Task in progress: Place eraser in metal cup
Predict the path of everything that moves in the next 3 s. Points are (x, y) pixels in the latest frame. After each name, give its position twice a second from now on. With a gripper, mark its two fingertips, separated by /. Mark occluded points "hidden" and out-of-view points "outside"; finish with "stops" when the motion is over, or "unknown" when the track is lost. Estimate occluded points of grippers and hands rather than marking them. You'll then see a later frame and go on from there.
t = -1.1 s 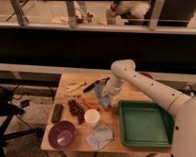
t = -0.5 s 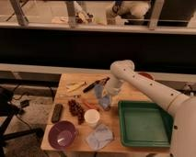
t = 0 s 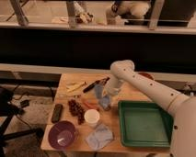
robot's right gripper: (108, 102)/(102, 97) (112, 106)/(99, 93) stops

